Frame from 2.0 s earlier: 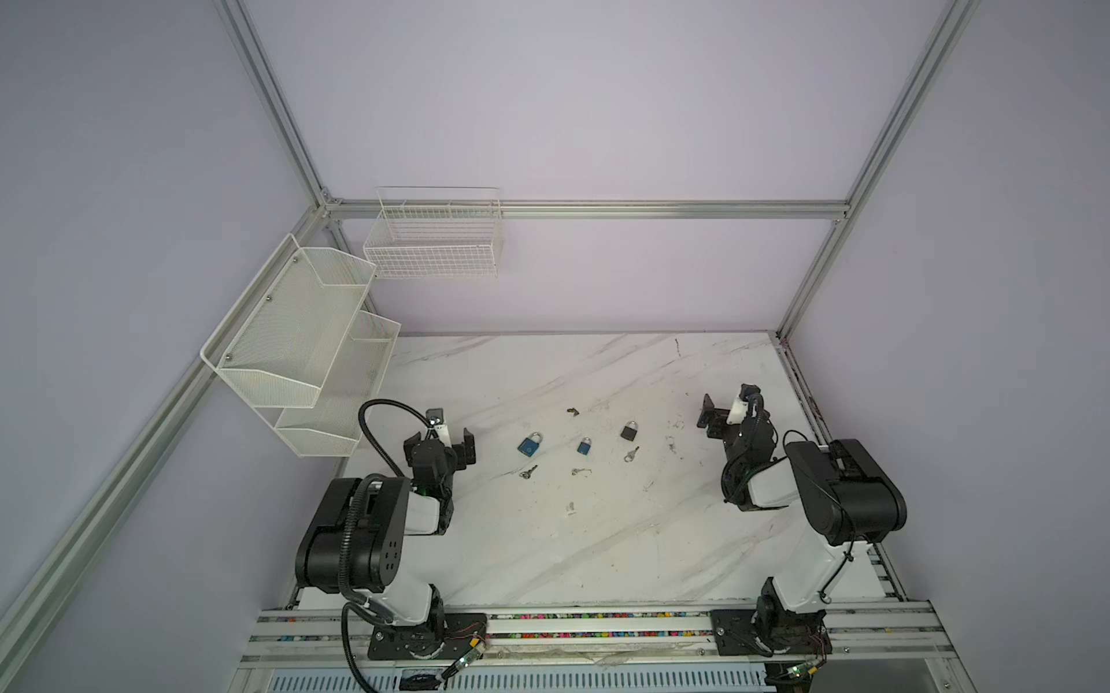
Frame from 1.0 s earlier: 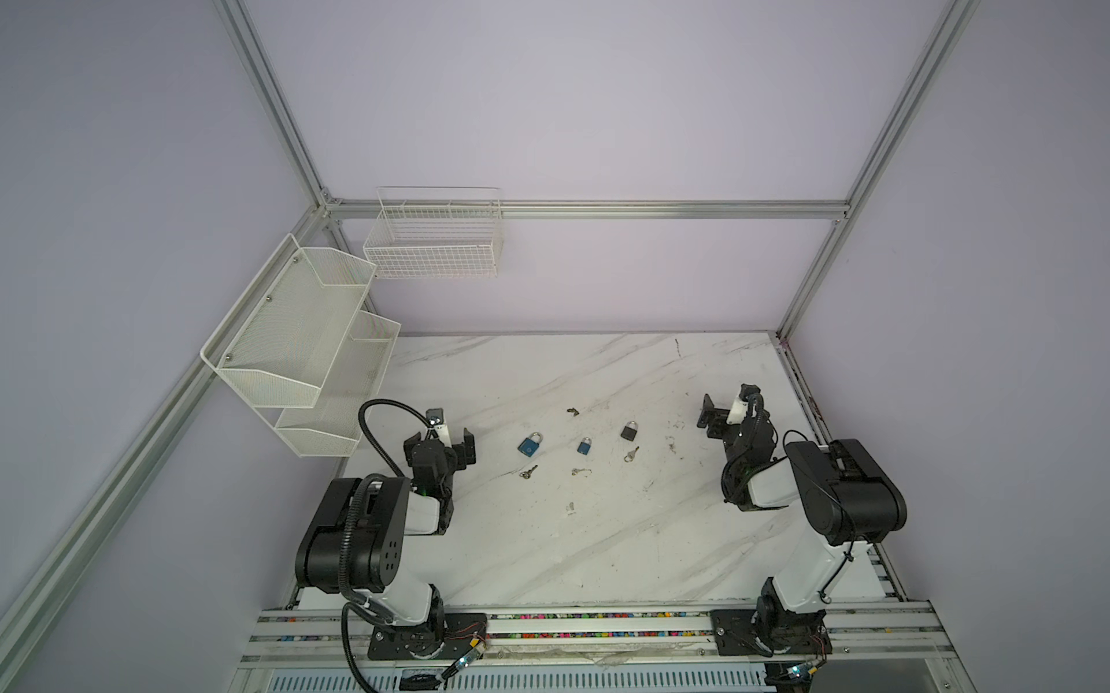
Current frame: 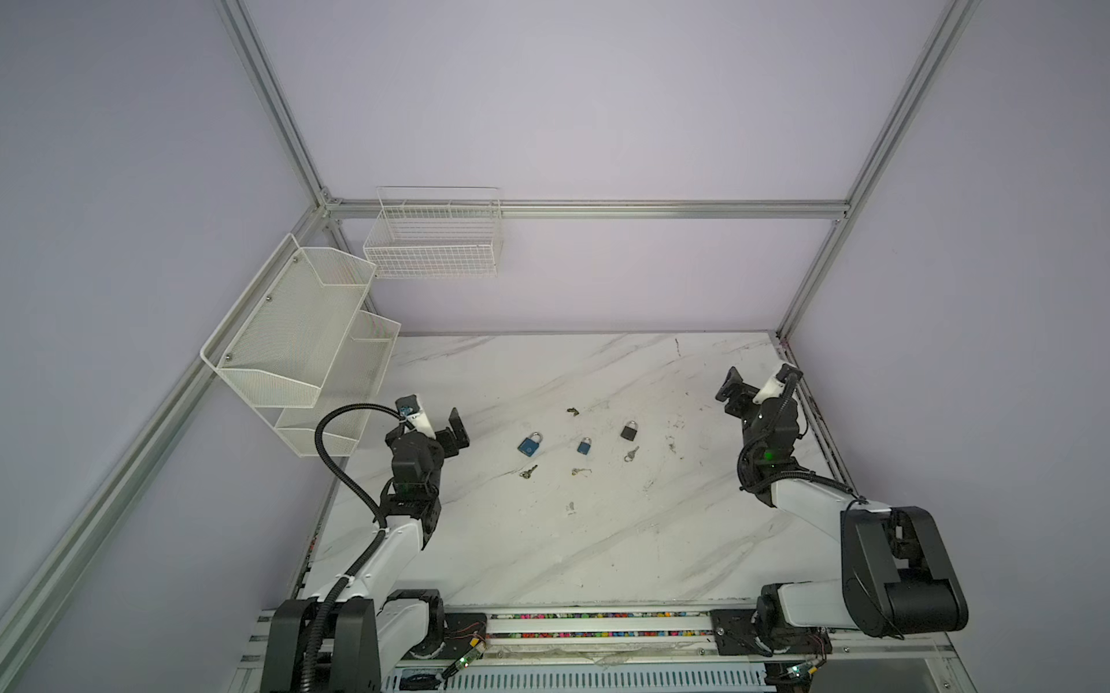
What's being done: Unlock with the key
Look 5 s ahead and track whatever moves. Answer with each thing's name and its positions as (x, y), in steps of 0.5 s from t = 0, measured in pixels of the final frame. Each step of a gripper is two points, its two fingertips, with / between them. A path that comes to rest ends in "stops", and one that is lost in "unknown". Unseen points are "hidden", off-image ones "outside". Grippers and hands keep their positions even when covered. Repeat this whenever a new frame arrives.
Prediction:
robot's left gripper: (410, 421)/(454, 410) (414, 436)/(451, 413) (462, 438)/(496, 421) (521, 440)/(558, 433) (543, 444)/(582, 441) (544, 439)/(583, 435) (550, 440)/(589, 437) (556, 443)/(595, 440) stops
robot's right gripper: (733, 369)/(774, 385) (721, 377)/(753, 401) (683, 394)/(714, 415) (639, 433)/(674, 448) (631, 448)/(661, 459) (622, 448)/(650, 457) (622, 451)/(651, 458) (628, 457)/(658, 461) stops

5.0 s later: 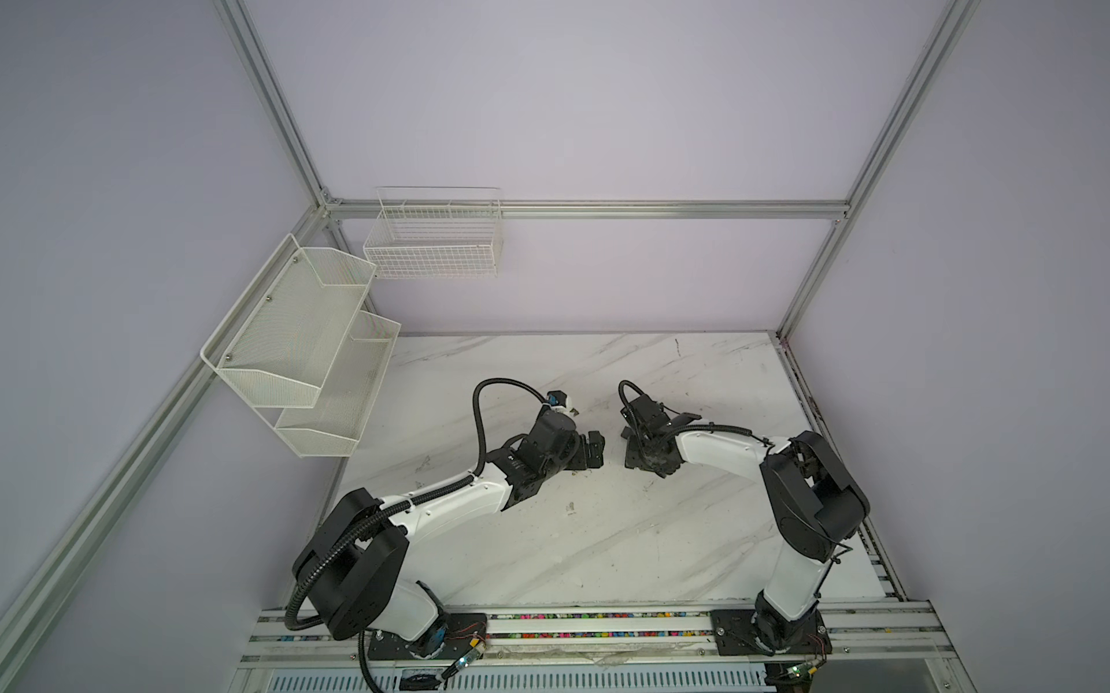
robot's left gripper: (563, 441)/(603, 440) (563, 442)/(604, 441) (564, 441)/(604, 437) (565, 444)/(605, 440) (566, 448)/(606, 444) (566, 448)/(606, 444) (543, 415)/(578, 403) (545, 429)/(573, 417) (568, 410)/(587, 403) (580, 408)/(587, 406) (585, 401)/(587, 401)
robot's right gripper: (632, 458)/(656, 462) (638, 463)/(662, 465) (639, 473)/(662, 474) (644, 467)/(659, 470) (641, 468)/(650, 470) (645, 466)/(647, 467) (631, 437)/(633, 437) (597, 422)/(598, 420) (582, 431)/(583, 429) stops

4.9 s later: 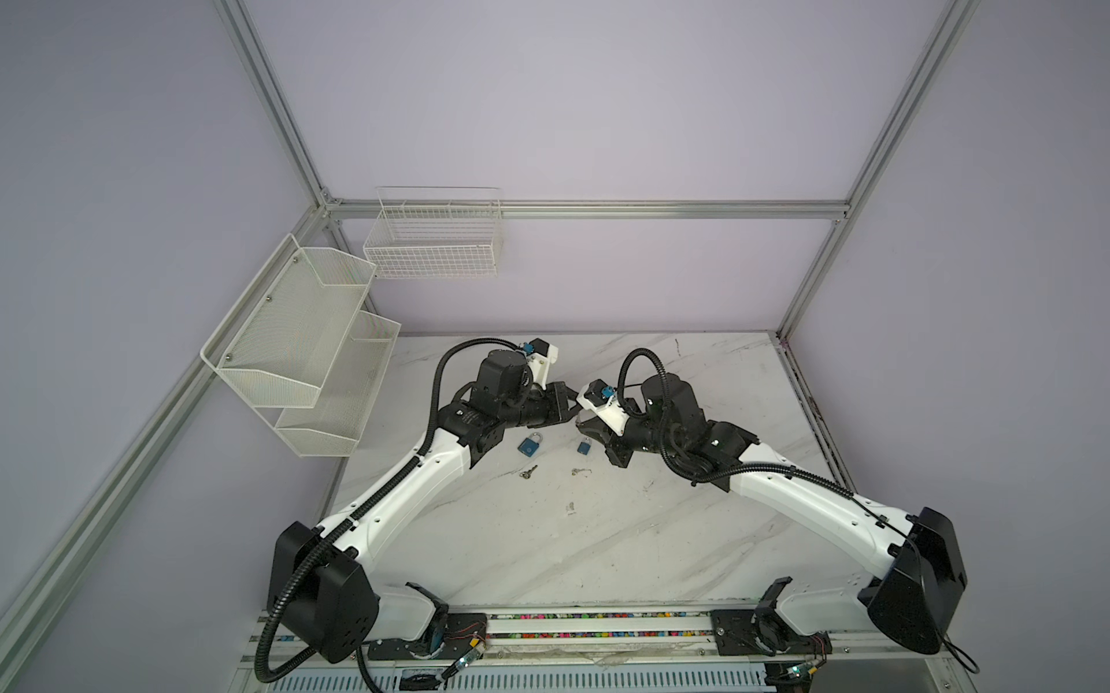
silver key with ring: (578, 414) (576, 414) (579, 403) (589, 378) (604, 368) (609, 366) (610, 367) (610, 367) (610, 366) (615, 366) (659, 385)
robot's left gripper: (584, 401)/(587, 400) (582, 404)/(582, 404) (579, 389)/(580, 388) (585, 353)/(586, 353) (606, 348)/(607, 348) (609, 346)/(609, 346) (612, 348)/(613, 348) (612, 348)/(613, 348) (612, 346)/(612, 346) (608, 346)/(615, 347) (592, 373)/(613, 372)
robot's right gripper: (580, 430)/(581, 428) (579, 429)/(579, 427) (576, 430)/(584, 416) (609, 403)/(617, 393) (613, 380)/(613, 379) (611, 375)/(610, 376) (609, 373)/(609, 373) (609, 373)/(609, 373) (610, 372)/(609, 373) (615, 374)/(615, 374) (660, 391)/(661, 392)

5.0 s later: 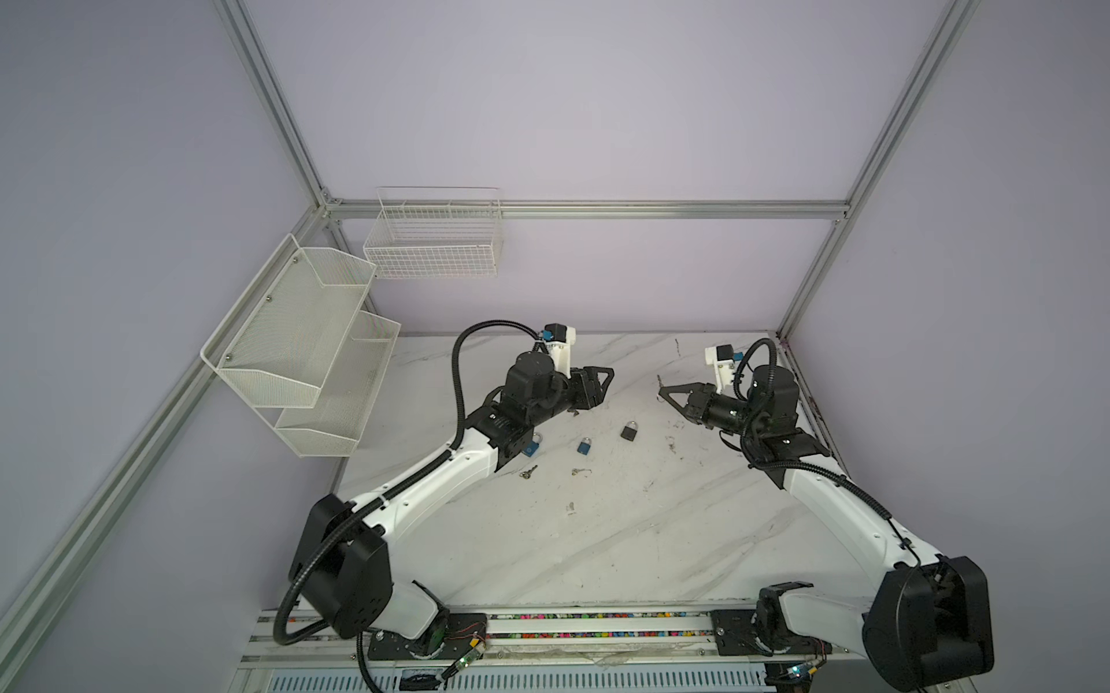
silver key with ring: (659, 385) (674, 404) (680, 409) (678, 411) (678, 411) (678, 411) (678, 411) (678, 411) (678, 413) (682, 414) (616, 430)
robot's left gripper: (592, 373)/(613, 372) (610, 420)/(634, 424) (623, 429)/(646, 439) (622, 429)/(643, 438) (625, 428)/(640, 434) (623, 431)/(634, 434) (606, 449)/(618, 449) (605, 452)/(620, 451) (606, 453)/(618, 453) (602, 439)/(613, 437) (572, 411)/(584, 406)
robot's right gripper: (660, 391)/(661, 392) (677, 414)/(679, 415) (682, 415)/(684, 416) (681, 417)/(682, 417) (680, 417)/(682, 418) (680, 417)/(682, 418) (680, 417)/(682, 418) (680, 417)/(682, 418) (680, 418)/(682, 419) (683, 421)/(684, 422) (620, 436)/(621, 436)

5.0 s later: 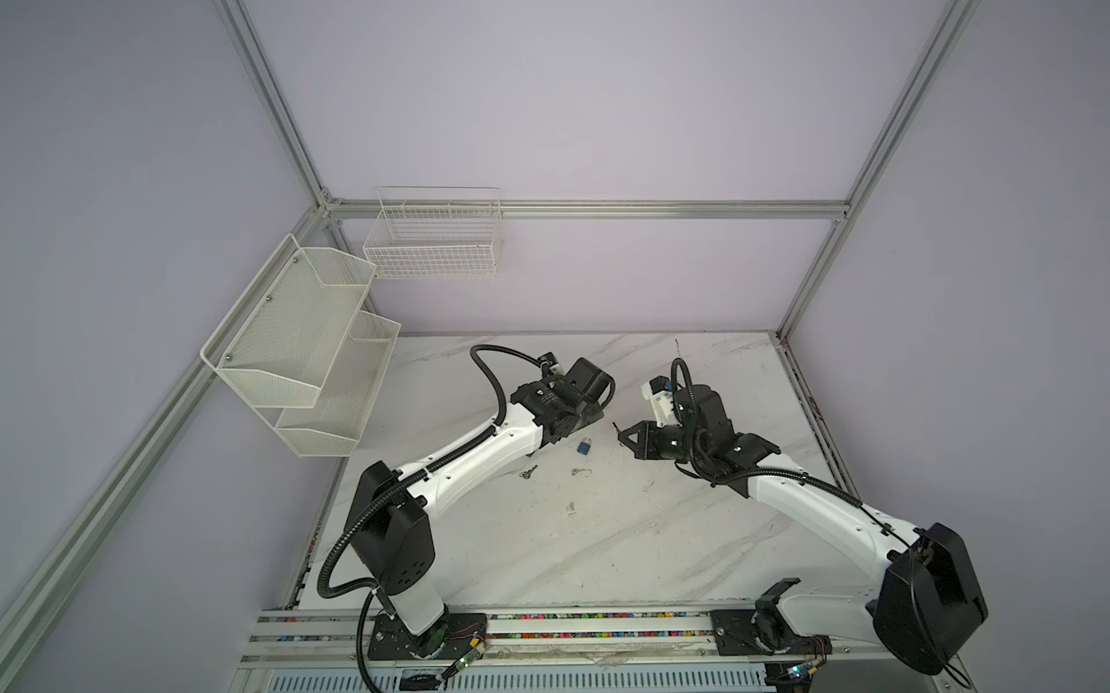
silver key with ring: (616, 430) (574, 435) (569, 431) (569, 430) (567, 428) (569, 426) (572, 422) (575, 420) (574, 418) (574, 418) hidden
robot's right gripper: (620, 436)/(621, 436) (576, 441)/(578, 440) (571, 436)/(572, 436) (570, 434)/(572, 435) (569, 433)/(571, 433) (568, 429)/(570, 429) (572, 421)/(574, 422) (574, 415)/(575, 416) (574, 416)/(574, 417) (575, 415)/(575, 416) (594, 410)/(602, 414)

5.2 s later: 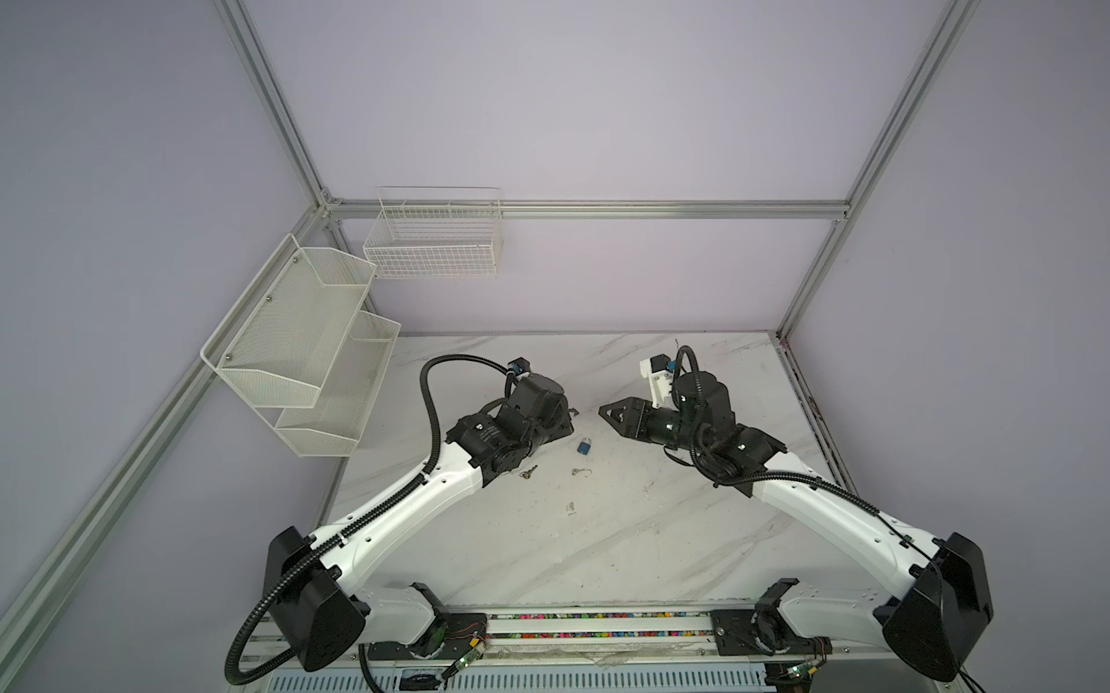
black padlock: hidden (582, 418) (610, 421) (616, 417) (616, 416) (616, 418) stops
silver key with ring: hidden (585, 407) (615, 409) (620, 405) (618, 404) (620, 406) (626, 409) stops
robot's left gripper: (552, 415)/(564, 411) (575, 423)/(587, 426) (611, 418)/(622, 425) stops
robot's right gripper: (601, 410)/(613, 413) (617, 396)/(637, 396) (621, 384)/(646, 381) (618, 387)/(643, 383) (609, 391)/(636, 385) (615, 394)/(644, 388) (625, 393)/(655, 389) (630, 404)/(659, 400) (625, 392)/(654, 388) (633, 397)/(661, 395) (638, 392)/(665, 390)

